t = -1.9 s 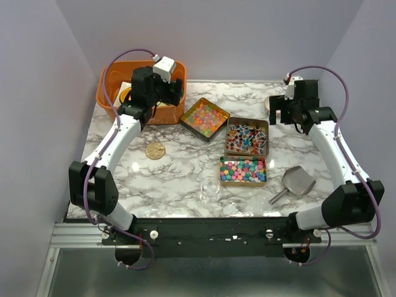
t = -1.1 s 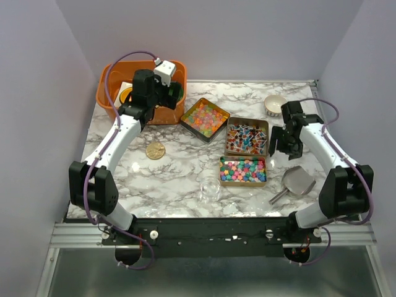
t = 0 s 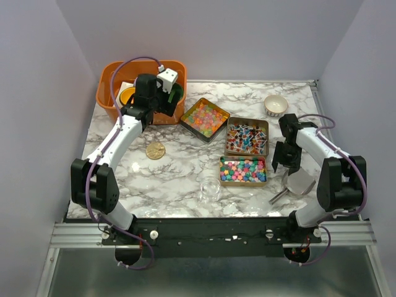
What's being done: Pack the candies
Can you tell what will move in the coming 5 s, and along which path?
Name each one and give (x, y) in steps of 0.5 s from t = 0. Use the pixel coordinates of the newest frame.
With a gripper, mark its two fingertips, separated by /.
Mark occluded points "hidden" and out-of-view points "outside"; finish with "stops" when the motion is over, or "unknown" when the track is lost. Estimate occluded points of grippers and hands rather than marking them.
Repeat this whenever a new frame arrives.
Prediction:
metal scoop: (296, 183) (296, 183) (298, 176) (292, 137) (243, 100) (230, 94) (226, 94) (223, 96) (222, 100) (221, 104) (220, 104)
robot's left gripper: (156, 95)/(173, 105) (158, 99)/(175, 108) (161, 95)/(178, 105) (179, 77)/(194, 87) (197, 84)/(206, 87) (207, 88)/(215, 91) (213, 90)/(213, 90) (207, 89)/(207, 89) (208, 95)/(208, 95) (208, 96)/(208, 96) (208, 99)/(208, 99)
robot's right gripper: (276, 171)/(289, 175) (278, 174)/(286, 176) (284, 170)/(284, 170) (278, 139)/(278, 139) (244, 116)/(244, 116) (228, 111)/(228, 111) (225, 111)/(225, 110) (264, 84)/(274, 64) (251, 122)/(255, 104) (243, 119)/(245, 104) (240, 121)/(242, 108)

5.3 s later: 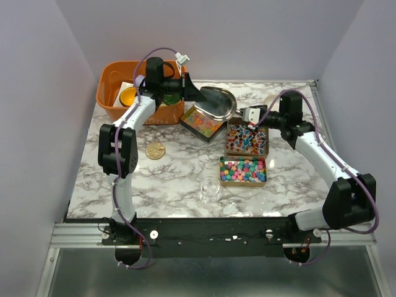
metal scoop: (220, 105) (227, 97) (239, 92) (248, 111) (260, 129) (271, 123) (271, 114) (271, 125) (270, 128) (264, 133) (255, 138)
scoopful of lollipops: (246, 139) (246, 139) (246, 139) (246, 139) (246, 139) (246, 139) (246, 139) (246, 139) (246, 139) (243, 139) (237, 140)
robot's left gripper: (207, 98)/(207, 98) (203, 96)/(206, 98) (179, 87)/(189, 91) (179, 122)/(189, 133) (191, 137)/(199, 144) (196, 136)/(205, 142) (196, 134)/(206, 139) (197, 134)/(206, 139) (196, 134)/(206, 140) (206, 148)/(209, 151) (214, 154)/(214, 154)
robot's right gripper: (239, 118)/(240, 109) (238, 106)/(238, 106) (262, 100)/(262, 99) (272, 119)/(272, 118) (287, 133)/(287, 132) (291, 128)/(291, 127) (286, 106)/(286, 105) (287, 116)/(287, 115) (281, 118)/(281, 118) (279, 122)/(279, 121) (272, 133)/(272, 132)

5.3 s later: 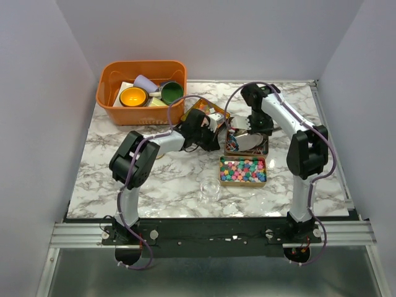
metal scoop: (251, 140) (245, 142) (244, 142) (242, 141) (238, 140) (238, 139) (237, 139) (236, 139) (239, 139) (243, 135) (247, 134)
tin of lollipops: (247, 137) (245, 137) (244, 137) (241, 137) stops
scoopful of lollipops: (234, 140) (229, 140) (229, 139) (227, 138) (225, 137) (225, 136) (225, 136) (225, 135) (227, 134) (229, 130) (233, 129)
robot's left gripper: (220, 148)/(220, 148) (222, 149)/(222, 149) (221, 149)/(221, 149) (219, 144)/(219, 144) (214, 142)/(214, 142) (201, 135)/(205, 138) stops
robot's right gripper: (268, 133)/(268, 133) (263, 142)/(263, 141) (262, 143)/(262, 143) (259, 143)/(259, 142) (254, 142)/(254, 141) (255, 142)/(255, 142) (252, 144)/(253, 139) (250, 145)/(251, 142) (253, 147)/(253, 143) (256, 143)/(257, 140) (261, 143)/(262, 140)

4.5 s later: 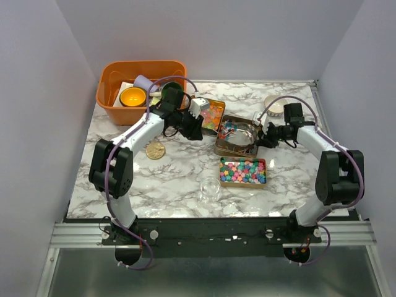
metal scoop: (243, 135) (246, 135) (250, 121) (244, 142) (230, 170) (228, 170) (230, 156) (234, 125) (224, 121) (219, 120) (246, 155)
scoopful of lollipops: (228, 131) (231, 129) (255, 129) (257, 146) (233, 176) (209, 185) stops
robot's left gripper: (200, 135)/(203, 138) (199, 134)/(202, 137) (187, 128)/(192, 132) (174, 127)/(188, 136) (162, 138)/(178, 144) (157, 134)/(174, 138) (147, 131)/(165, 137) (151, 139)/(166, 146) (187, 114)/(187, 114) (206, 115)/(206, 115) (195, 127)/(195, 127)
robot's right gripper: (256, 143)/(257, 140) (260, 144)/(261, 140) (264, 133)/(266, 130) (264, 148)/(264, 144) (250, 168)/(249, 164) (246, 166)/(245, 162) (246, 156)/(245, 152) (251, 124)/(252, 120) (244, 122)/(244, 118) (235, 118)/(236, 114) (266, 154)/(265, 150)

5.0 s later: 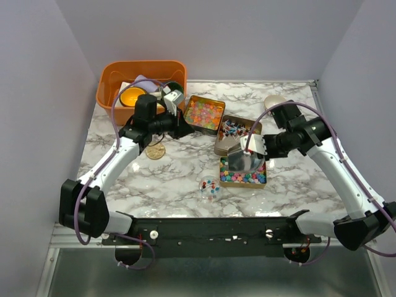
metal scoop: (247, 158) (266, 166) (268, 170) (264, 169) (256, 170) (247, 170) (241, 168) (238, 168) stops
tin of colourful star candies: (243, 172) (243, 172) (243, 172) (243, 172) (241, 173) (236, 172) (235, 171) (233, 170) stops
robot's left gripper: (195, 129)/(195, 129) (201, 152)/(201, 152) (206, 161)/(206, 161) (204, 171)/(204, 171) (209, 173)/(209, 173) (212, 171)/(212, 171) (211, 171)/(211, 171) (206, 163)/(206, 163) (200, 161)/(200, 161) (202, 157)/(202, 157) (214, 148)/(214, 148)
robot's right gripper: (267, 155)/(266, 151) (283, 156)/(281, 152) (287, 156)/(285, 153) (280, 155)/(278, 151) (275, 164)/(273, 161) (267, 168)/(266, 164) (255, 170)/(254, 166) (250, 171)/(249, 167) stops

